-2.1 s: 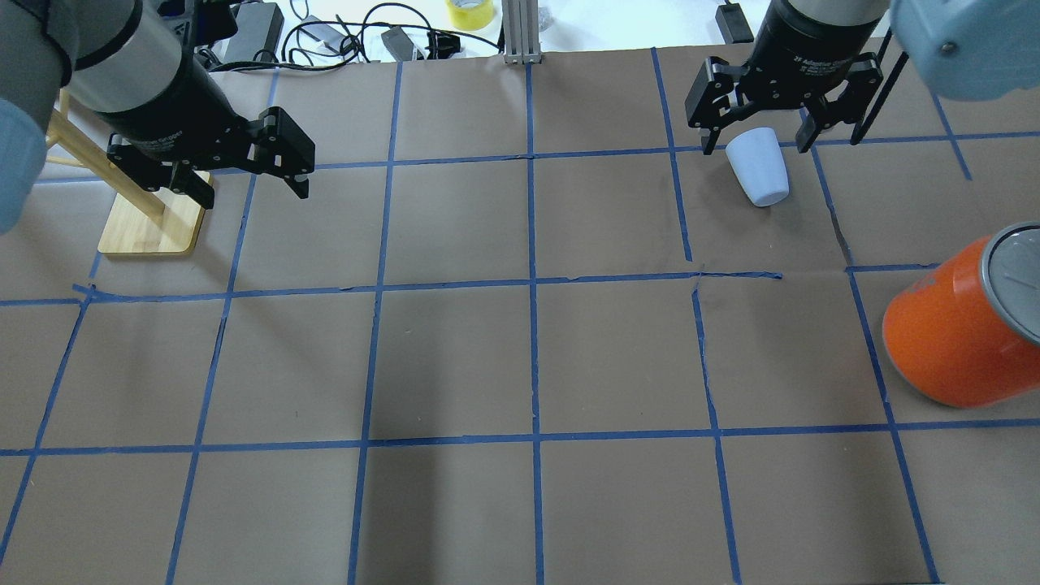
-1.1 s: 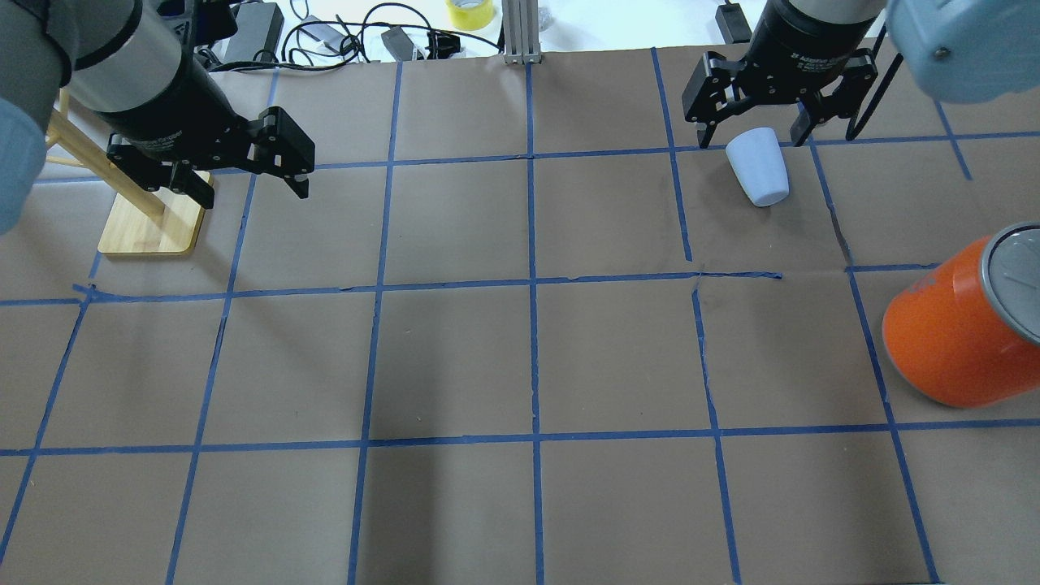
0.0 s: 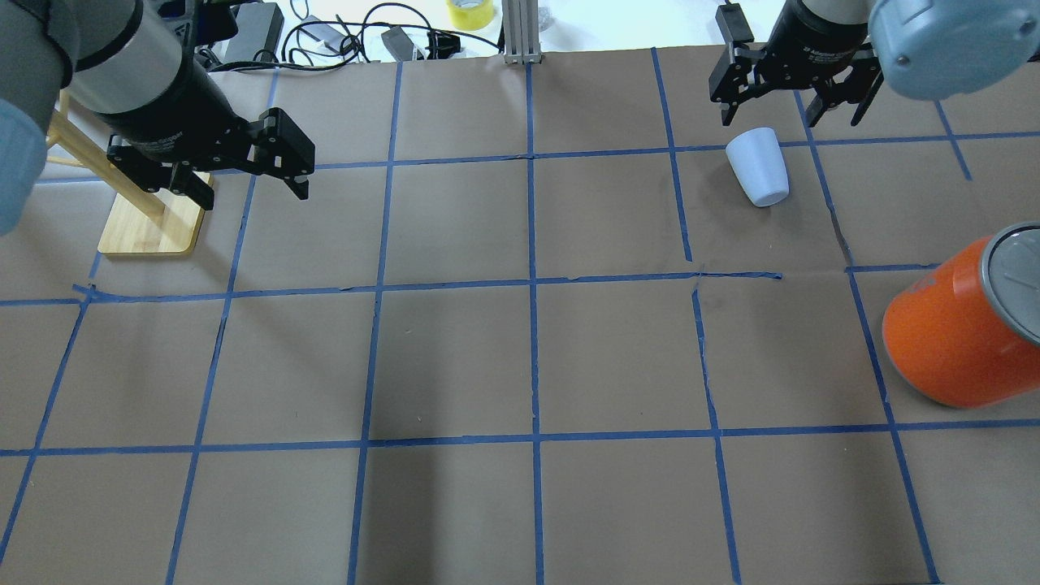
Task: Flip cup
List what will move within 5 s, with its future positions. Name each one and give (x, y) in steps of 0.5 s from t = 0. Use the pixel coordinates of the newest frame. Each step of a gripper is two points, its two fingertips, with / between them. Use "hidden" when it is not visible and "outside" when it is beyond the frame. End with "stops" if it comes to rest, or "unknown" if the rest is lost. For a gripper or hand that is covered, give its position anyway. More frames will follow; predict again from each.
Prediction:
pale blue cup: (759, 167) (759, 167) (759, 167) (759, 167) (759, 167) (760, 165) (739, 140) (603, 144) (489, 179) (468, 221) hidden
robot's right gripper: (728, 117)/(806, 119) (752, 123)/(817, 117) (753, 144)/(809, 135) (744, 158)/(797, 149) (737, 170)/(788, 162) (736, 170)/(782, 163) (715, 143)/(760, 133) (581, 150)/(620, 125) (485, 209)/(505, 166) (469, 246)/(474, 200) (476, 262)/(476, 217)

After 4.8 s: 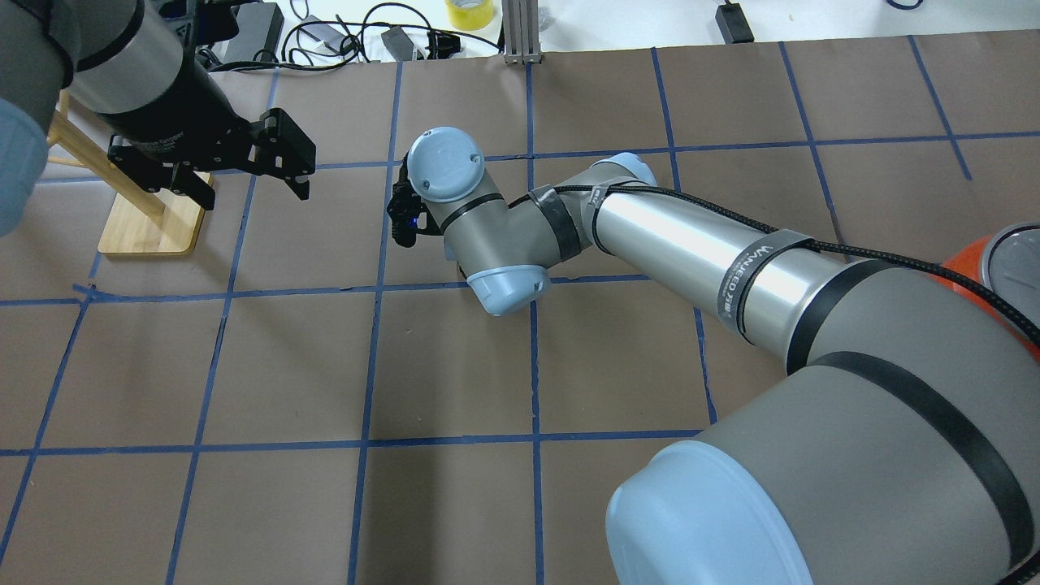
robot's left gripper: (216, 202)/(302, 192) (216, 202)/(302, 191) (215, 202)/(302, 191) (215, 202)/(302, 191) (215, 202)/(302, 191) (232, 189)/(315, 176) (282, 189)/(350, 168) (337, 197)/(393, 176) (386, 212)/(432, 193) (413, 220)/(451, 204) (441, 226)/(462, 215)
robot's right gripper: (477, 262)/(477, 216) (475, 262)/(474, 217) (467, 265)/(465, 220) (461, 266)/(459, 215) (454, 245)/(455, 190) (493, 204)/(507, 149) (598, 157)/(628, 109) (701, 128)/(762, 111) (720, 107)/(798, 111) (666, 142)/(746, 140) (669, 133)/(746, 144)

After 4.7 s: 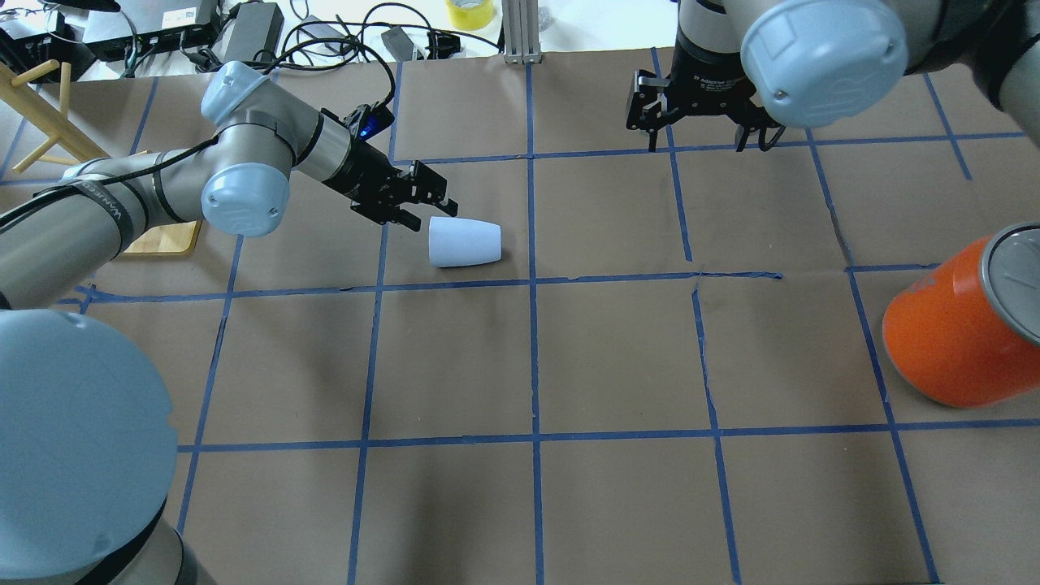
pale blue cup: (465, 242) (466, 231) (461, 219) (362, 185) (296, 174) (310, 188) stops
robot's left gripper: (418, 224)/(455, 208) (458, 221)/(466, 215) (460, 190)/(462, 188) (372, 160)/(375, 159) (310, 156)/(313, 156) (309, 165)/(321, 167) (283, 152)/(334, 161) (266, 139)/(329, 150) (248, 125)/(321, 135) (231, 161)/(315, 164) (229, 174)/(314, 176)
robot's right gripper: (656, 144)/(735, 145) (682, 132)/(760, 146) (698, 155)/(780, 169) (707, 169)/(790, 182) stops

